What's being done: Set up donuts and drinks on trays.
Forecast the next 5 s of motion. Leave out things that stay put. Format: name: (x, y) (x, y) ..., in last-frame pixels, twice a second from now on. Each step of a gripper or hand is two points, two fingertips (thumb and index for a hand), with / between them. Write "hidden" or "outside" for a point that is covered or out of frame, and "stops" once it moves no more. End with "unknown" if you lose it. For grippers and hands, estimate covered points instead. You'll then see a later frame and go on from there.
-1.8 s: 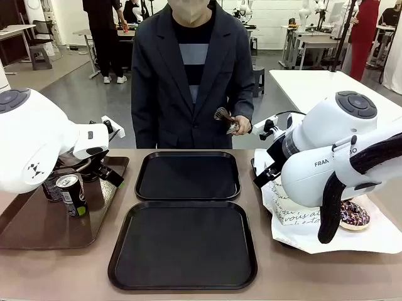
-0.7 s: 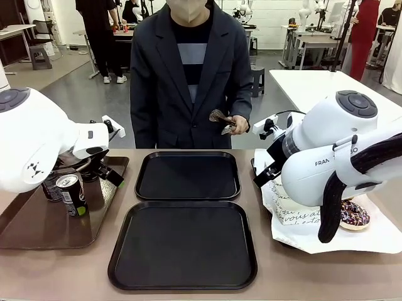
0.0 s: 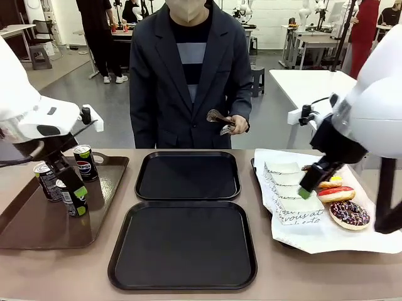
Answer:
metal tongs: (225, 122) (226, 123) (227, 123) (232, 123) (243, 123) (254, 122) (287, 128) (335, 137) (344, 142) (344, 142) (341, 139)
hand on the left: outside outside outside outside outside outside outside outside (159, 148)/(152, 150) (192, 144)/(187, 148) (241, 150)/(242, 156)
hand on the right: (227, 119)/(228, 133) (228, 119)/(228, 133) (229, 119)/(229, 134) (234, 119)/(235, 134) (245, 119)/(246, 133) (256, 118)/(258, 132) (289, 122)/(293, 135) (337, 129)/(344, 142) (347, 135)/(354, 147) (346, 135)/(353, 145) (344, 130)/(351, 139)
robot's left gripper: (83, 195)/(68, 174) (83, 184)/(66, 170) (29, 125)/(29, 142) outside outside outside outside outside outside (2, 126)/outside (64, 157)/(33, 161)
robot's right gripper: (323, 180)/(301, 195) (328, 181)/(305, 191) (386, 172)/(373, 152) outside outside stops

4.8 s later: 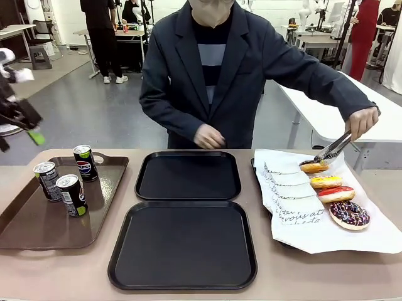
chocolate glazed donut: (314, 167) (312, 163) (297, 144) (227, 130) (202, 137) (208, 158) (213, 174) (215, 179) stops
white paper holder with lettering: (285, 174) (285, 174) (247, 162) (211, 147) (200, 151) (208, 169) (214, 180) (217, 184) stops
metal tongs: (344, 140) (337, 138) (322, 129) (263, 122) (240, 116) (242, 111) (244, 109) (241, 109) (235, 109) (235, 111) (271, 120)
hand on the left: (224, 139)/(222, 145) (267, 167)/(272, 172) (235, 151)/(237, 162) (200, 134)/(199, 147) (190, 138)/(188, 151) (195, 155)/(196, 168) (192, 154)/(191, 165) outside outside outside outside
hand on the right: (347, 131)/(353, 140) (340, 129)/(347, 136) (328, 119)/(333, 127) (270, 116)/(270, 124) (247, 115)/(243, 124) (246, 116)/(240, 125) (247, 117)/(239, 126) (243, 118)/(234, 127) (236, 119)/(227, 128) (237, 120)/(228, 129) (270, 120)/(274, 130)
robot's left gripper: (41, 144)/(9, 151) (74, 169)/(42, 170) (74, 171)/(43, 171) (74, 171)/(43, 171) (84, 171)/(52, 166) (83, 180)/(51, 176) (81, 185)/(49, 182) (84, 189)/(52, 188) (87, 193)/(56, 192) (86, 195)/(60, 195) (81, 194)/(68, 194)

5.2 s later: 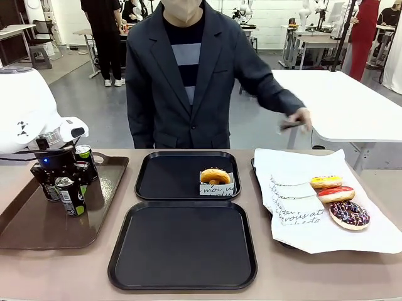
black Pepsi can: (71, 195) (60, 174) (54, 162) (71, 161) (111, 156) (143, 156) (133, 166) (73, 183) (64, 184) (70, 181) (75, 178)
yellow glazed donut: (327, 182) (326, 182) (325, 178) (322, 160) (315, 129) (309, 124) (293, 113) (242, 98) (218, 104) (203, 115) (188, 126)
white paper holder with lettering: (291, 185) (291, 185) (291, 185) (291, 185) (291, 185) (288, 185) (229, 148) (185, 130) (181, 130) (186, 133) (190, 135)
metal tongs: (293, 125) (317, 148) (330, 158) (321, 146) (304, 129) (298, 126) (291, 119) (259, 107) (247, 104) (242, 104) (237, 104)
hand on the left: outside outside outside (193, 134)/(194, 142) (258, 154)/(261, 161) (271, 167)/(271, 177) (215, 138)/(216, 149) (172, 119)/(173, 130) (168, 119)/(169, 130) (171, 122)/(173, 134) (174, 126)/(178, 137)
hand on the right: (291, 119)/(303, 130) (312, 140)/(325, 147) (322, 150)/(336, 154) (313, 141)/(325, 144) (298, 124)/(307, 128) (292, 121)/(301, 127) (284, 122)/(292, 128) (263, 106)/(262, 116) (252, 105)/(248, 115) (246, 109)/(239, 119) (239, 113)/(230, 122)
robot's left gripper: (81, 194)/(67, 193) (76, 172)/(55, 172) (67, 159)/(45, 160) (80, 159)/(58, 158) (123, 155)/(104, 152) (157, 155)/(141, 151) (154, 164)/(138, 161) (78, 187)/(60, 181) (80, 185)/(62, 180) (82, 185)/(64, 180) (89, 179)/(71, 174)

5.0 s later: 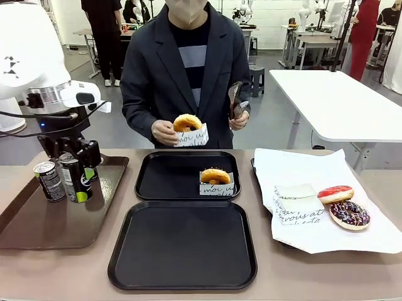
black Pepsi can: (75, 178) (85, 179) (65, 186) (61, 185) (91, 178) (128, 171) (158, 168) (158, 174) stops
yellow glazed donut: (188, 126) (210, 206) (219, 246) (219, 252) stops
red glazed donut: (336, 194) (336, 194) (336, 194) (336, 194) (336, 194) (336, 194) (336, 194) (336, 194) (334, 194) (332, 192) (326, 167)
white paper holder with lettering: (190, 135) (214, 216) (222, 254) (221, 257) stops
metal tongs: (237, 104) (250, 107) (254, 108) (245, 106) (238, 106) (235, 108) (239, 110) (304, 127) (337, 150) (353, 169) (337, 153)
hand on the left: (174, 126)/(178, 137) (196, 198)/(198, 218) (201, 221)/(198, 241) (180, 165)/(175, 175) outside outside outside outside outside outside outside
hand on the right: (239, 113)/(230, 122) (248, 114)/(240, 124) (252, 114)/(244, 125) (246, 116)/(238, 125) (241, 117)/(233, 126) (239, 118)/(232, 127) (244, 117)/(240, 129) (305, 123)/(316, 135) (337, 141)/(352, 152) (354, 156)/(368, 165) (334, 143)/(347, 150)
robot's left gripper: (89, 179)/(71, 174) (117, 174)/(100, 170) (69, 189)/(51, 183) (73, 190)/(56, 183) (124, 164)/(108, 159) (157, 160)/(142, 155) (169, 168)/(154, 163) (172, 175)/(149, 167) (174, 169)/(151, 162) (173, 165)/(148, 159) (172, 166)/(146, 159)

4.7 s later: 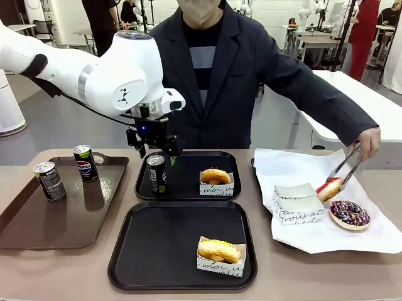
red glazed donut: (330, 189) (323, 153) (301, 127) (289, 118) (288, 114) (256, 104) (197, 113) (191, 125) (206, 146) (214, 157) (214, 157)
white paper holder with lettering: (295, 197) (295, 197) (295, 197) (295, 197) (292, 188) (209, 147) (188, 136) (190, 137) (206, 155) (215, 165) (215, 165)
metal tongs: (349, 165) (328, 145) (295, 133) (282, 127) (280, 125) (264, 115) (228, 117) (224, 121) (240, 111) (247, 105) (242, 104)
hand on the left: outside outside (208, 128)/(207, 134) (259, 166)/(266, 172) (276, 176)/(276, 190) (196, 135)/(198, 148) (176, 125)/(178, 135) (177, 125)/(180, 134) (192, 144)/(197, 153) (194, 149)/(193, 157) (156, 147)/(151, 152)
hand on the right: (350, 152)/(363, 160) (323, 137)/(336, 144) (291, 132)/(296, 140) (279, 131)/(279, 138) (277, 129)/(277, 137) (268, 121)/(262, 130) (237, 115)/(234, 123) (232, 118)/(229, 125) (244, 118)/(238, 124) (251, 117)/(242, 124) (244, 117)/(235, 123)
robot's left gripper: (172, 164)/(145, 158) (173, 167)/(146, 160) (153, 154)/(124, 151) (81, 144)/(46, 144) (55, 140)/(20, 139) (53, 149)/(20, 150) (64, 160)/(33, 161) (62, 160)/(32, 161) (62, 160)/(31, 161) (63, 166)/(33, 166) (63, 176)/(34, 175)

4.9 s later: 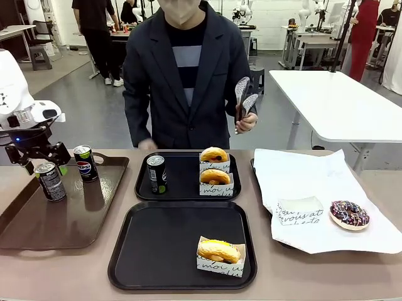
black Pepsi can: (50, 182) (50, 182) (50, 182) (50, 182) (51, 182) (52, 182) (44, 183) (36, 183) (37, 185) (73, 189) (113, 197)
chocolate donut with sprinkles: (349, 215) (349, 215) (349, 215) (349, 215) (349, 215) (349, 215) (349, 215) (349, 215) (346, 210) (332, 184) (229, 118)
white paper holder with lettering: (300, 211) (300, 211) (300, 211) (300, 211) (300, 211) (300, 211) (257, 180) (215, 149) (181, 125) (184, 127) (191, 128)
metal tongs: (244, 105) (235, 104) (235, 105) (249, 110) (261, 112) (273, 115) (291, 137) (310, 160) (324, 175) (317, 165) (255, 119)
hand on the left: (156, 147)/(151, 152) outside outside (170, 141)/(168, 148) (232, 178)/(226, 185) (294, 214)/(283, 223) (249, 180)/(243, 189) (204, 145)/(202, 155) (169, 118)/(170, 128) (170, 119)/(172, 131) (176, 119)/(180, 130)
hand on the right: (245, 117)/(237, 124) (238, 116)/(229, 123) (238, 117)/(229, 124) (248, 119)/(240, 127) (256, 118)/(250, 128) (264, 116)/(260, 129) (279, 132)/(282, 142) (295, 149)/(304, 155) (306, 160)/(321, 164) (302, 154)/(316, 159) (261, 115)/(262, 123)
robot's left gripper: (63, 174)/(34, 173) (62, 182)/(33, 181) (64, 181)/(35, 180) (63, 182)/(42, 181) (61, 181)/(48, 181) (63, 181)/(46, 181) (53, 179)/(34, 178) (41, 180)/(21, 178) (43, 183)/(23, 181) (83, 190)/(66, 183) (126, 200)/(112, 191)

